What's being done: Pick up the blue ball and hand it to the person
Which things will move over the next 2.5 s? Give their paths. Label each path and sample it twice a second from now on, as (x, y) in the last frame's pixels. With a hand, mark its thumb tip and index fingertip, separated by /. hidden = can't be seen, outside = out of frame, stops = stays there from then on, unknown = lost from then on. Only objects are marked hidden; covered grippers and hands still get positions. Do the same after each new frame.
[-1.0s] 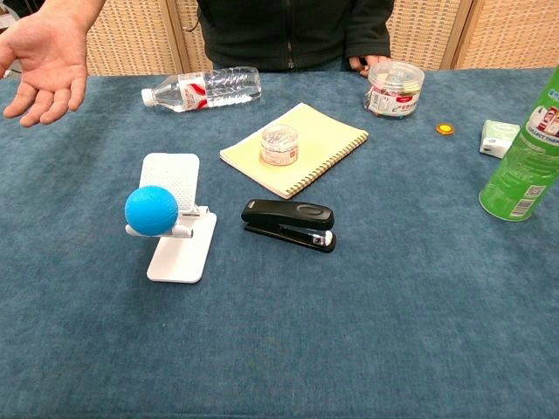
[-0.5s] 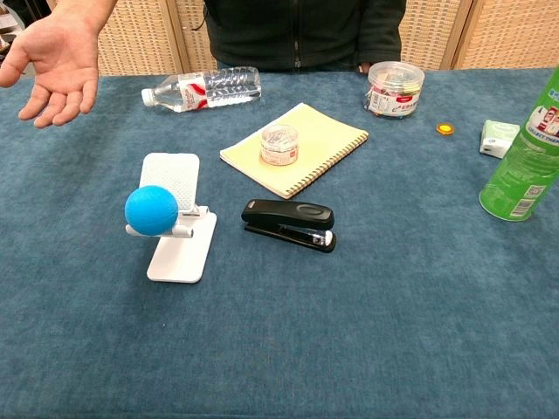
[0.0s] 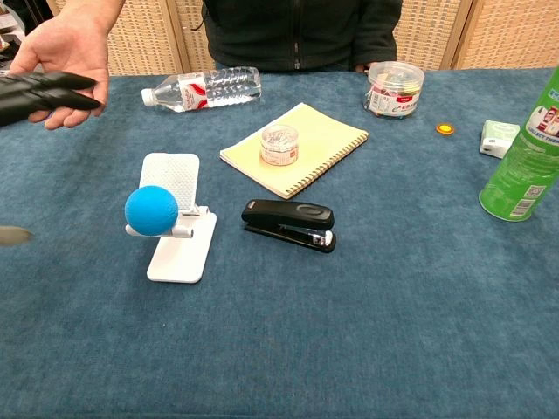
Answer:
blue ball: (151, 210) (151, 210) (150, 211) (104, 125) (41, 66) (43, 83)
white and black robot hand: (31, 236)/(100, 105) (143, 247)/(204, 167) (139, 239)/(168, 189) (100, 157)/(114, 98) (40, 97)/(46, 43) (21, 83)/(20, 15)
human hand on the left: (11, 83)/(32, 120) (14, 86)/(36, 119) (10, 88)/(32, 120) (6, 91)/(32, 123) (5, 91)/(25, 121) (8, 92)/(21, 114)

